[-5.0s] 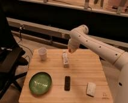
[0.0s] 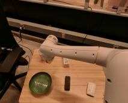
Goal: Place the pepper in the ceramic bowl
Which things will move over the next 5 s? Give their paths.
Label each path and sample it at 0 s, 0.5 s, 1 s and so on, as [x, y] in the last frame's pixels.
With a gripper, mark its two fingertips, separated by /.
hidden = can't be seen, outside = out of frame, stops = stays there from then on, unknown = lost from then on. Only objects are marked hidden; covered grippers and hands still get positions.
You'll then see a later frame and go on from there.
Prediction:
small red pepper: [47, 61] [47, 62] [46, 63] [45, 63] [45, 64] [44, 65] [43, 65] [43, 66] [42, 67] [42, 68] [41, 68]
robot's right gripper: [48, 61]/[48, 61] [47, 63]/[46, 63] [46, 64]/[45, 64] [45, 66]/[44, 65] [44, 66]/[44, 66] [44, 67]/[43, 66] [43, 67]/[43, 67] [43, 67]/[42, 67] stops

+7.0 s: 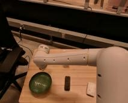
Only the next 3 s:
small red pepper: [41, 69] [40, 70] [39, 72] [38, 74] [37, 75] [37, 76] [41, 78]
robot's right gripper: [42, 68]/[41, 67] [42, 68]/[41, 67] [42, 68]/[41, 67] [41, 69]/[40, 68] [40, 76]/[36, 73] [43, 79]/[32, 72] [44, 80]/[32, 71]

